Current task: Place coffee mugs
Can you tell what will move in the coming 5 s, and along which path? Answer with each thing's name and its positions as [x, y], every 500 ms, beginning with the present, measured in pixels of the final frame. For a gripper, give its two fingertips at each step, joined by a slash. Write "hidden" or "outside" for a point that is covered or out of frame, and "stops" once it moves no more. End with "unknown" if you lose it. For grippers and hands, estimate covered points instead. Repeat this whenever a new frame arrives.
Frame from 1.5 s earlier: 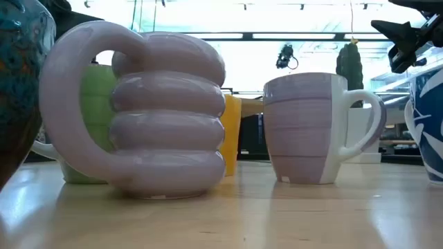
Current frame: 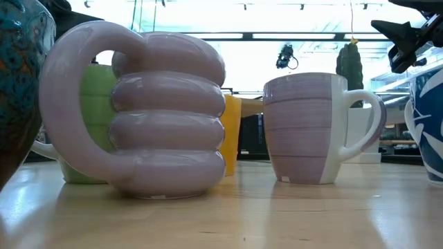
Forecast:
robot's left gripper: [115, 37]/[105, 24] [115, 36]/[105, 22] [114, 21]/[104, 2] outside outside outside outside [138, 21]/[133, 11] [143, 36]/[140, 27] [146, 33]/[145, 24] [146, 36]/[144, 26]
robot's right gripper: outside/[372, 23] outside/[372, 23] outside/[369, 17] outside/[361, 16] outside/[347, 6] outside/[302, 7] [258, 41]/[256, 51] [229, 67]/[224, 72] [224, 65]/[215, 69] [214, 75]/[204, 77] [226, 88]/[213, 89]

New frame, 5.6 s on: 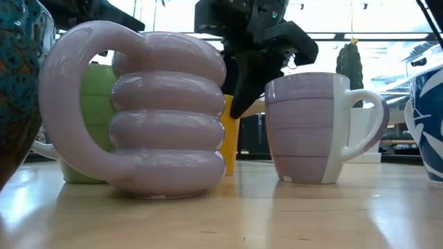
yellow faceted mug: [211, 134] [217, 134] [221, 134] [224, 112] [231, 79] [241, 63] [248, 57] [250, 49] [246, 57] [237, 65] [241, 76]
robot's left gripper: [146, 35]/[144, 26] [146, 35]/[144, 26] [150, 29]/[149, 21] [150, 30]/[150, 22] [150, 31]/[149, 24] [149, 33]/[150, 26] [149, 35]/[149, 29] [149, 35]/[149, 29] [149, 32]/[150, 25] [150, 29]/[149, 20] [150, 28]/[150, 19]
robot's right gripper: [233, 115]/[221, 114] [230, 115]/[227, 115] [234, 115]/[232, 115] [235, 95]/[234, 95] [244, 56]/[243, 57] [255, 43]/[253, 44] [261, 38]/[260, 39] [263, 32]/[261, 33] [255, 43]/[254, 44] [242, 51]/[241, 51] [247, 65]/[246, 65]

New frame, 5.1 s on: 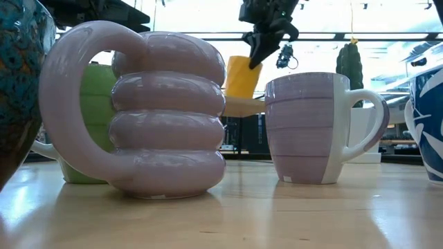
yellow faceted mug: [243, 78] [244, 80] [246, 81] [244, 84] [244, 86] [241, 87] [239, 88] stops
robot's right gripper: [250, 66]/[249, 66] [252, 67]/[250, 67] [252, 68]/[248, 67] [256, 73]/[252, 73] [254, 74]/[251, 73] [252, 73]/[250, 73] [252, 74]/[250, 73] [248, 75]/[246, 75] [244, 75]/[244, 74] [243, 74]/[243, 74] [238, 70]/[239, 70]

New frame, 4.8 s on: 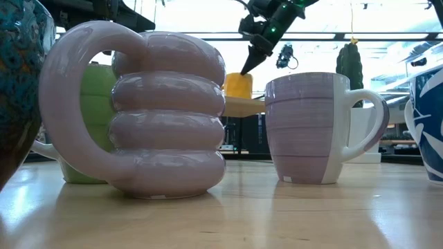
robot's left gripper: [153, 33]/[155, 25] [153, 33]/[155, 25] [153, 34]/[155, 26] [153, 34]/[155, 26] [153, 36]/[155, 27] [148, 35]/[147, 28] [147, 42]/[146, 37] [149, 47]/[150, 42] stops
robot's right gripper: [242, 72]/[242, 73] [238, 69]/[239, 70] [233, 77]/[234, 77] [231, 74]/[232, 74] [234, 62]/[235, 62] [240, 31]/[238, 36] [266, 31]/[256, 41] [292, 53]/[279, 66] [346, 55]/[319, 69] [347, 89]/[322, 96] [336, 93]/[327, 96]

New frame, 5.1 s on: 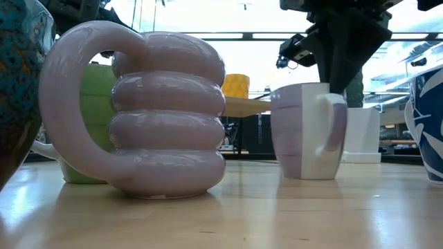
purple and white mug: [309, 129] [289, 101] [268, 72] [258, 64] [253, 65] [253, 74] [252, 77] [250, 78] stops
robot's left gripper: [150, 47]/[151, 42] [150, 47]/[151, 42] [151, 40]/[152, 34] stops
robot's right gripper: [334, 94]/[329, 95] [315, 88]/[314, 88] [288, 50]/[287, 50] [266, 37]/[265, 37] [266, 54]/[266, 54] [266, 62]/[265, 62] [264, 62]/[262, 62] [264, 63]/[259, 63] [263, 64]/[259, 63] [265, 59]/[262, 57] [238, 43]/[236, 40]

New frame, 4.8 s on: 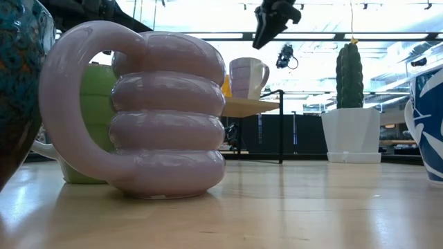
robot's left gripper: [152, 38]/[153, 32] [152, 38]/[153, 31] [152, 38]/[153, 31] [151, 39]/[153, 32] [151, 39]/[153, 32] [148, 22]/[140, 11] [140, 15]/[128, 1] [139, 23]/[126, 8] [123, 16]/outside [107, 63]/[93, 45] [98, 97]/[85, 90]
robot's right gripper: [257, 48]/[254, 47] [235, 58]/[234, 52] [239, 67]/[238, 60] [243, 70]/[241, 63] [243, 68]/[242, 61] [235, 38]/[234, 33] [249, 37]/[245, 40] [267, 38]/[265, 40] [272, 45]/[270, 46] [265, 42]/[263, 42] [263, 44]/[261, 45]

